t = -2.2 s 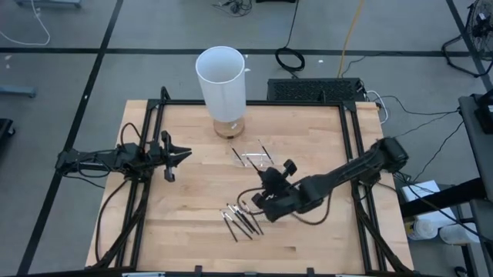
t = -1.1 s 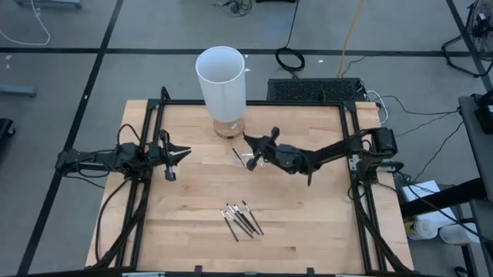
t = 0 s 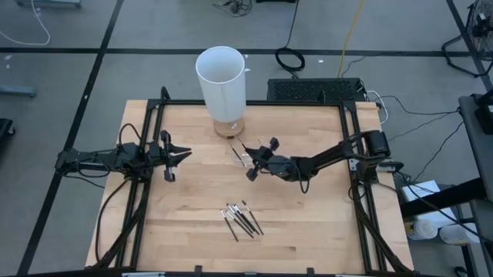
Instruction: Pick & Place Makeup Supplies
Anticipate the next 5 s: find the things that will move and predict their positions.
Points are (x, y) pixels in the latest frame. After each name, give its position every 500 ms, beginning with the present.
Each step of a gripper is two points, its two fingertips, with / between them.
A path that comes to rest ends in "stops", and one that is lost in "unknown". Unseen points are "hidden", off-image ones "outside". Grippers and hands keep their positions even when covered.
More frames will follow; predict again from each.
robot's right gripper: (245, 148)/(245, 148) (247, 149)/(247, 149) (245, 152)/(246, 152) (244, 153)/(246, 151) (249, 153)/(253, 148) (234, 203)/(236, 198) (242, 217)/(246, 211) (248, 215)/(254, 209) (250, 216)/(255, 211) (253, 211)/(254, 209) (249, 201)/(249, 201)

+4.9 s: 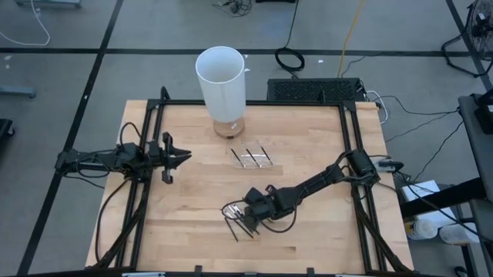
dark-tipped black makeup brush: (253, 215) (234, 192) (217, 181) (213, 175) (210, 170) (210, 172) (210, 173) (209, 172) (206, 167) (209, 153) (217, 141)
robot's left gripper: (192, 153)/(192, 156) (191, 160)/(190, 163) (190, 168)/(188, 171) (197, 173)/(195, 179) (204, 167)/(200, 181) (215, 164)/(213, 178) (214, 165)/(211, 178) (212, 174)/(212, 175) (213, 172)/(212, 172) (214, 156)/(214, 157) (222, 140)/(222, 141)
robot's right gripper: (252, 204)/(252, 204) (230, 187)/(230, 187) (212, 175)/(212, 175) (207, 166)/(207, 166) (205, 164)/(205, 164) (204, 164)/(204, 164) (205, 169)/(205, 169) (205, 168)/(205, 168) (214, 165)/(218, 158) (260, 172)/(260, 171) (289, 154)/(289, 154)

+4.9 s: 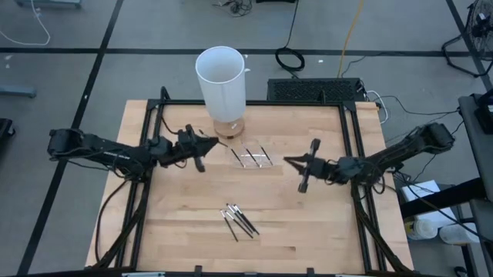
dark-tipped black makeup brush: (213, 138) (230, 150) (230, 147) (233, 149) (236, 151) (237, 151) (236, 151) (236, 153) (236, 154) stops
robot's left gripper: (219, 140)/(219, 140) (233, 146)/(234, 147) (232, 146)/(233, 146) (235, 148)/(235, 149) (239, 149)/(240, 150) (238, 150)/(238, 150) (239, 150)/(239, 150) (239, 151)/(239, 151) (238, 151)/(241, 152) (238, 150)/(238, 150) (230, 143)/(231, 143)

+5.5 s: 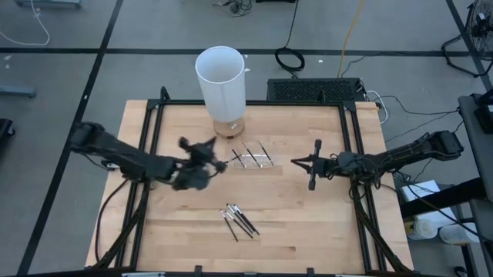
robot's left gripper: (216, 136)/(216, 136) (188, 128)/(188, 129) (189, 149)/(189, 150) stops
robot's right gripper: (291, 159)/(291, 159) (291, 157)/(291, 157) (275, 174)/(275, 174) (249, 209)/(249, 209) (234, 235)/(237, 226) (237, 216)/(241, 209) (237, 214)/(241, 208) (240, 213)/(243, 207) (248, 214)/(251, 208) (254, 216)/(257, 211) (254, 213)/(255, 213)

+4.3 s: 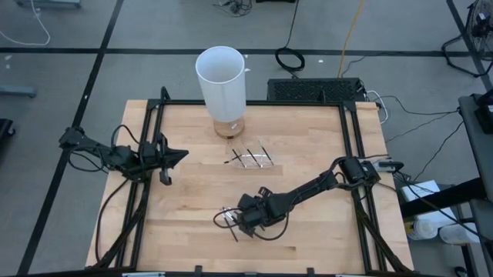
purple makeup brush: hidden (244, 217) (248, 205) (251, 194) (262, 177) (272, 161) (271, 153) (266, 151) stops
robot's left gripper: (189, 152)/(189, 152) (189, 152)/(189, 152) (189, 152)/(189, 152) (189, 152)/(189, 152) (188, 151)/(188, 152) (186, 146)/(187, 146) (186, 143)/(187, 144) stops
robot's right gripper: (252, 216)/(255, 210) (256, 215)/(256, 214) (249, 207)/(249, 207) (239, 188)/(239, 188) (257, 170)/(257, 170) (267, 156)/(267, 156) (268, 142)/(268, 142) (262, 142)/(262, 142) (260, 142)/(260, 142) (260, 145)/(260, 145) (261, 146)/(261, 146)

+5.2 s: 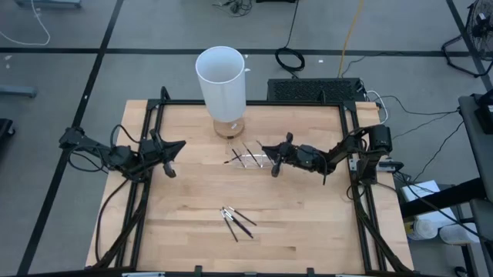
robot's left gripper: (186, 142)/(186, 142) (186, 142)/(186, 142) (186, 142)/(186, 142) (190, 153)/(190, 153) (198, 168)/(198, 169) (205, 169)/(205, 170) stops
robot's right gripper: (261, 146)/(261, 146) (261, 148)/(262, 146) (261, 144)/(262, 141) (286, 149)/(286, 149) (293, 170)/(293, 170) (271, 192)/(271, 192) (237, 225)/(237, 224) (236, 218)/(238, 211) (238, 217)/(241, 210) (243, 216)/(246, 209) (252, 217)/(254, 210)

